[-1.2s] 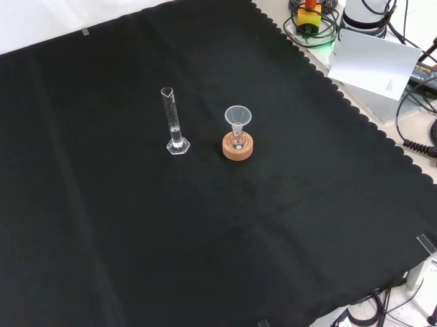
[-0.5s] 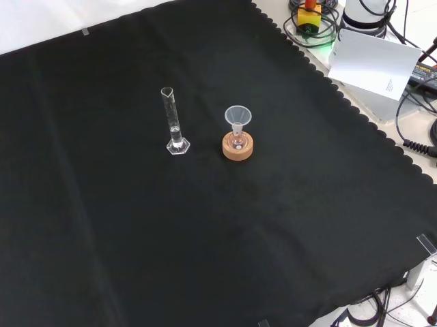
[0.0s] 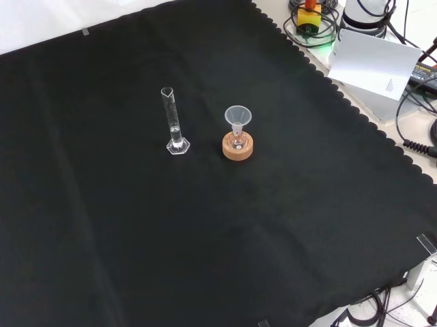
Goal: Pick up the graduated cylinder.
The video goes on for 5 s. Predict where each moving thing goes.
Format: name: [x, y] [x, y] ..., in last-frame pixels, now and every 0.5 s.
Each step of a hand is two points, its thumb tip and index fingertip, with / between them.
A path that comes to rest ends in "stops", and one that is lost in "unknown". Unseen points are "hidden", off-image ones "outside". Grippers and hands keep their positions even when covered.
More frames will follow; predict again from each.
white and black robot hand: outside outside outside [174, 33]/[130, 26] outside outside [185, 99]/[142, 95] [184, 105]/[141, 99] [184, 110]/[142, 106] [191, 114]/[149, 112] [193, 115]/[154, 115]

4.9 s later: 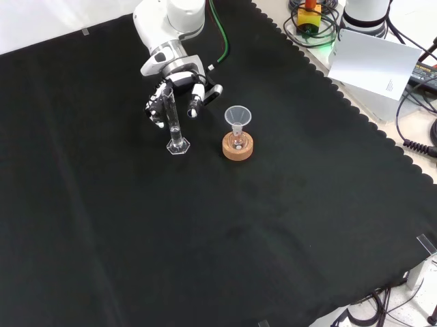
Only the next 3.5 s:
clear glass graduated cylinder: [174, 123] [174, 123] [174, 123] [174, 123] [174, 123] [173, 117] [172, 109] [172, 102]
white and black robot hand: [193, 114]/[154, 114] [191, 119]/[154, 118] [191, 124]/[155, 123] [189, 125]/[154, 123] [189, 126]/[158, 125] [187, 121]/[159, 119] [184, 114]/[159, 111] [182, 107]/[159, 102]

